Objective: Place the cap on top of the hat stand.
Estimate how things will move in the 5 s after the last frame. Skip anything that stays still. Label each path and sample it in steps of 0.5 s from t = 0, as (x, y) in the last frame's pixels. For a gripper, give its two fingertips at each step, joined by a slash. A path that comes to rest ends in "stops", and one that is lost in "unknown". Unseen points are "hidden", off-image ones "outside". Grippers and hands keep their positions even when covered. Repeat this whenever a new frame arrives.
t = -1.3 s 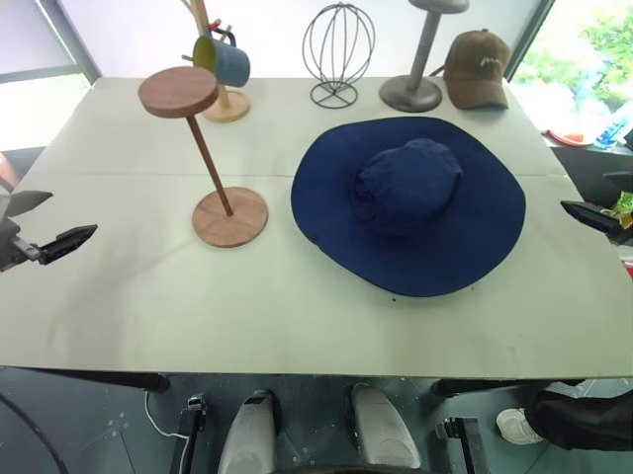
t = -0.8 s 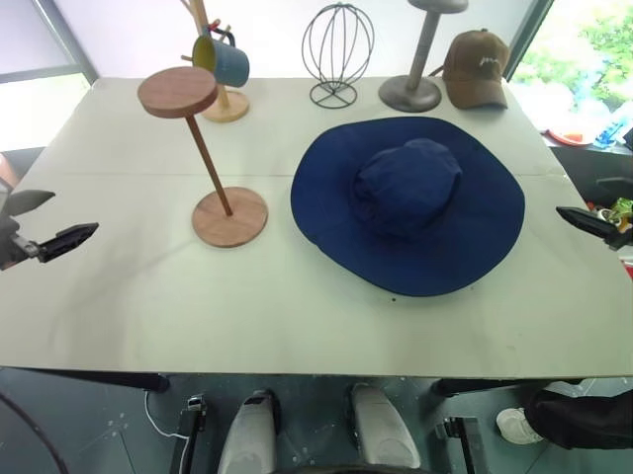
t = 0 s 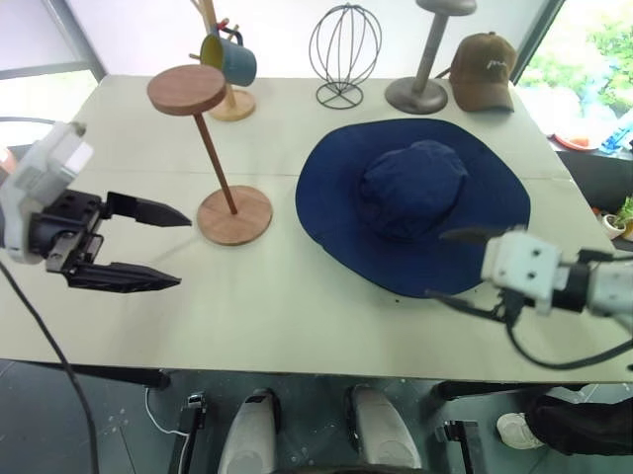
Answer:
navy wide-brim hat: (408, 203) (410, 203) (411, 202) (412, 201) (376, 102) (272, 39) (167, 35) (113, 56) (112, 94) (117, 131) (115, 162)
wooden hat stand: (205, 157) (205, 157) (205, 157) (205, 157) (205, 157) (197, 158) (182, 158) (166, 167) (161, 172) (158, 175) (155, 177)
left gripper: (192, 223)/(181, 281) (203, 215)/(192, 273) (209, 209)/(200, 265) (215, 203)/(208, 258) (178, 179)/(189, 231) (107, 155)/(136, 204) (64, 173)/(24, 257) (30, 176)/(0, 268) outside outside outside
right gripper: (438, 235)/(425, 292) (422, 247)/(408, 291) (412, 247)/(397, 278) (403, 247)/(386, 265) (403, 124)/(402, 131) (342, 16)/(345, 18) (234, 0)/(237, 0) (181, 6)/(184, 13) (191, 88)/(193, 94) (199, 161)/(201, 165) (197, 199)/(199, 203)

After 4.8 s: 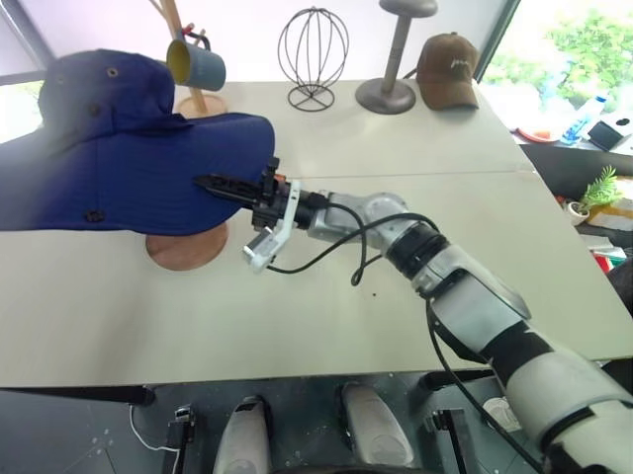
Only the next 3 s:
navy wide-brim hat: (114, 150) (117, 180) (122, 186) (129, 192) (130, 194) (134, 197) (136, 198)
right gripper: (193, 180)/(195, 184) (203, 228)/(205, 231) (207, 224)/(209, 228) (213, 218)/(215, 222) (227, 215)/(232, 226) (250, 201)/(260, 225) (274, 197)/(288, 226)

